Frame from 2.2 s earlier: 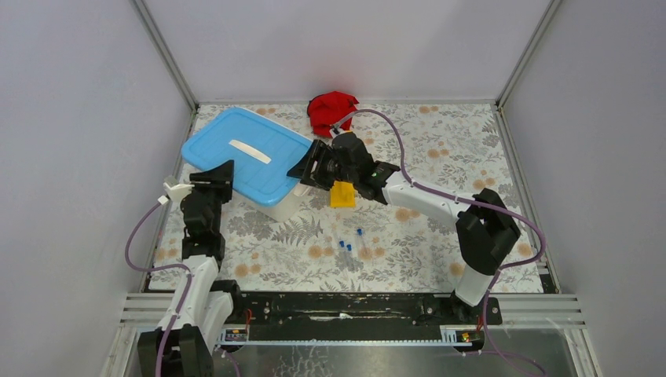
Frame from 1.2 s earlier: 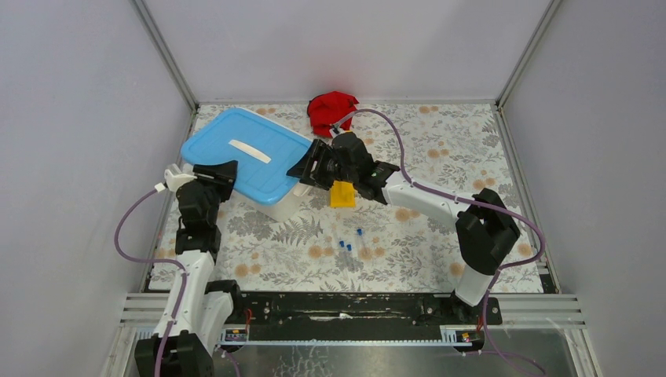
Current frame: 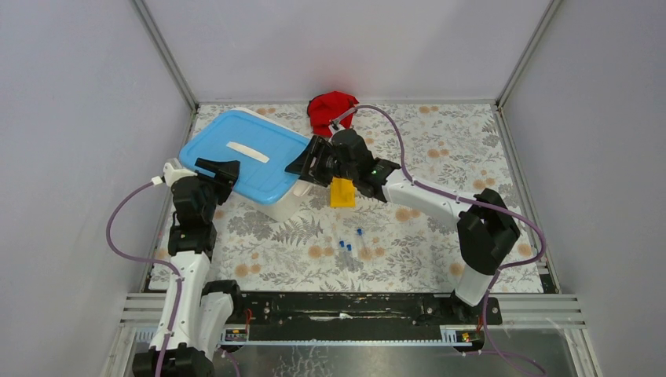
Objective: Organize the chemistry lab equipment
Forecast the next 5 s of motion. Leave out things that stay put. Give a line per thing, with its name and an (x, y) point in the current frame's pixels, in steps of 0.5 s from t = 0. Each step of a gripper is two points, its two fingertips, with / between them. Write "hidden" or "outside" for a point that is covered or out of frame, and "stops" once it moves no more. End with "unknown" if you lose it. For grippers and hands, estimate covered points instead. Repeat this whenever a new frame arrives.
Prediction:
blue plastic lid: (247, 155) (246, 154) (244, 153) (243, 151) (240, 153) (232, 158) (231, 160) (235, 160) (234, 161) (238, 159) (241, 158)
robot's left gripper: (228, 178)/(237, 161) (228, 193)/(239, 176) (227, 189)/(237, 172) (227, 175)/(238, 160) (229, 179)/(234, 172) (222, 187)/(224, 180) (224, 184)/(225, 179) (225, 179)/(226, 176) (224, 182)/(223, 179) (224, 180)/(222, 178) (228, 179)/(227, 176)

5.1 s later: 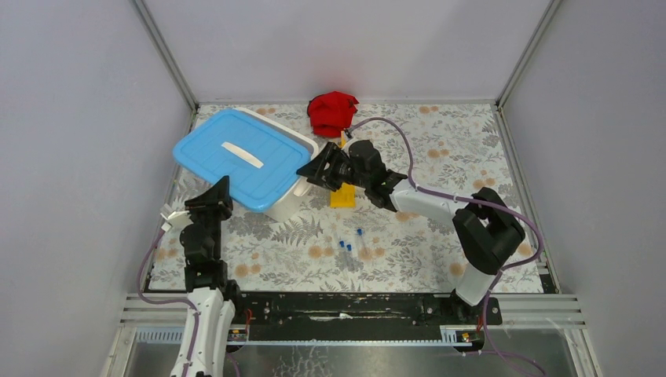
robot's left gripper: (229, 178)/(227, 176) (232, 176)/(231, 173) (237, 174)/(237, 171) (237, 177)/(237, 169) (235, 178)/(238, 167) (234, 182)/(239, 169) (225, 191)/(233, 174) (212, 200)/(219, 182) (208, 198)/(215, 179) stops
robot's right gripper: (298, 171)/(308, 178) (295, 168)/(305, 175) (294, 167)/(305, 174) (294, 164)/(306, 171) (293, 163)/(305, 170) (294, 161)/(307, 168) (293, 157)/(306, 164) (294, 153)/(307, 160) (300, 146)/(313, 153) (304, 141)/(317, 146) (304, 139)/(317, 143)

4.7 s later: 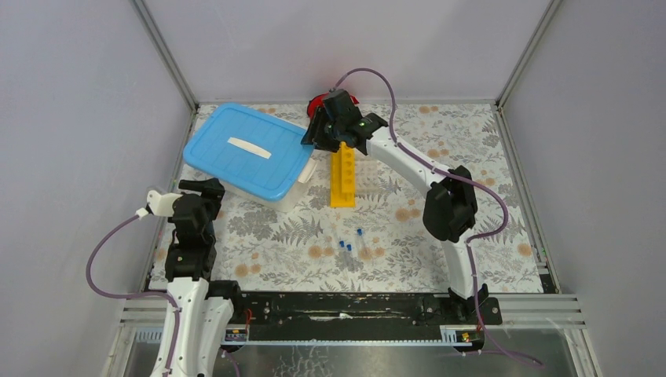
robot's left gripper: (207, 198)/(215, 179) (206, 196)/(215, 177) (208, 196)/(216, 177) (209, 194)/(217, 175) (210, 188)/(218, 169) (213, 184)/(220, 165) (212, 184)/(218, 164) (210, 183)/(217, 163) (210, 182)/(217, 162) (207, 180)/(214, 157) (193, 174)/(200, 149)
robot's right gripper: (303, 142)/(316, 146) (304, 138)/(317, 142) (305, 134)/(318, 138) (305, 132)/(318, 135) (304, 131)/(318, 134) (304, 131)/(319, 134) (304, 132)/(321, 135) (314, 127)/(332, 132) (323, 155)/(338, 163) (317, 156)/(322, 159) (309, 158)/(316, 163)

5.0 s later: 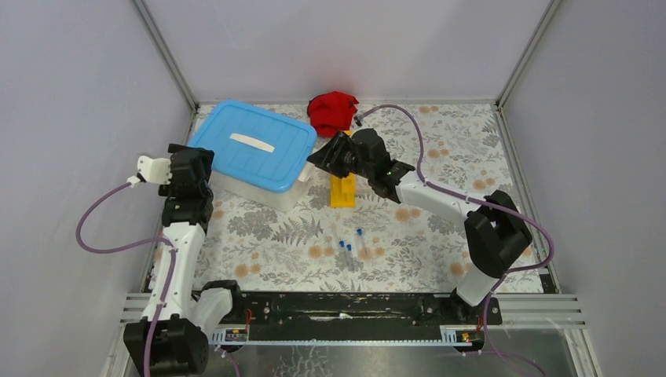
robot's left gripper: (192, 175)/(199, 149) (175, 182)/(180, 156) (174, 191)/(174, 165) (175, 183)/(170, 159) (187, 176)/(177, 157) (191, 167)/(182, 149) (197, 164)/(189, 146) (197, 169)/(190, 151) (185, 158)/(173, 142) (178, 129)/(169, 114) (185, 124)/(178, 111)

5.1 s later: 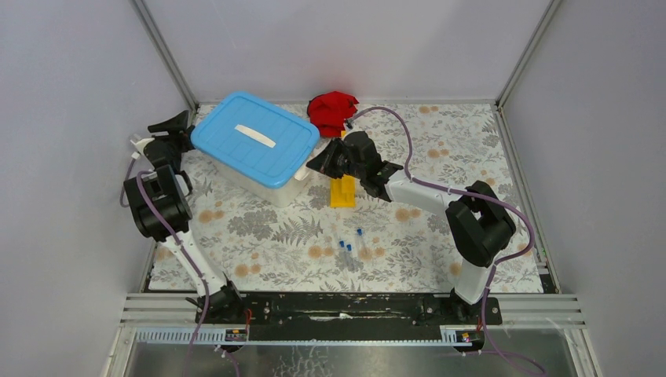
blue plastic lid: (255, 139) (261, 136) (265, 134) (267, 130) (267, 133) (263, 136) stops
white storage bin: (258, 154) (264, 152) (267, 150) (269, 147) (270, 149) stops
robot's left gripper: (186, 122)/(179, 109) (201, 119)/(196, 107) (206, 122)/(201, 111) (208, 130)/(203, 121) (210, 141)/(204, 132) (203, 145)/(197, 135) (198, 142)/(191, 132) (191, 132)/(187, 120) (197, 134)/(200, 120) stops
robot's right gripper: (308, 164)/(308, 164) (309, 165)/(309, 165) (312, 163)/(312, 163) (318, 151)/(318, 151) (321, 149)/(321, 149) (319, 152)/(319, 152) (319, 153)/(319, 153) (321, 149)/(321, 149) stops

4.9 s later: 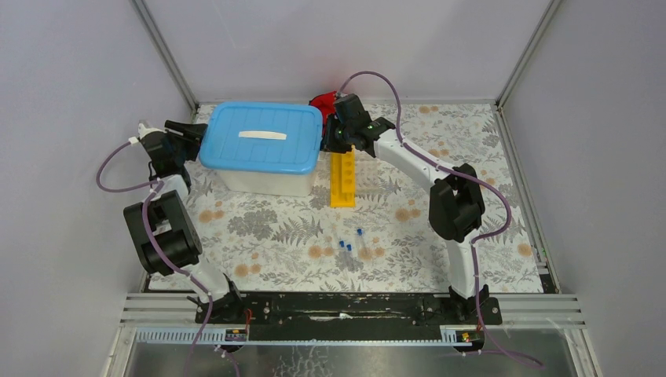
robot's left gripper: (198, 136)/(202, 122) (199, 140)/(204, 125) (199, 141)/(204, 127) (197, 145)/(200, 129) (197, 146)/(200, 130) (198, 147)/(200, 132) (198, 154)/(198, 137) (186, 171)/(180, 153) (188, 180)/(179, 163) (193, 182)/(183, 166) (194, 181)/(184, 165)
robot's right gripper: (319, 149)/(324, 149) (319, 148)/(324, 149) (320, 148)/(326, 149) (328, 146)/(337, 147) (322, 123)/(335, 125) (316, 131)/(329, 131) (315, 134)/(325, 134) (316, 136)/(323, 136) (314, 138)/(321, 138) (310, 143)/(317, 143) (307, 147)/(315, 147)

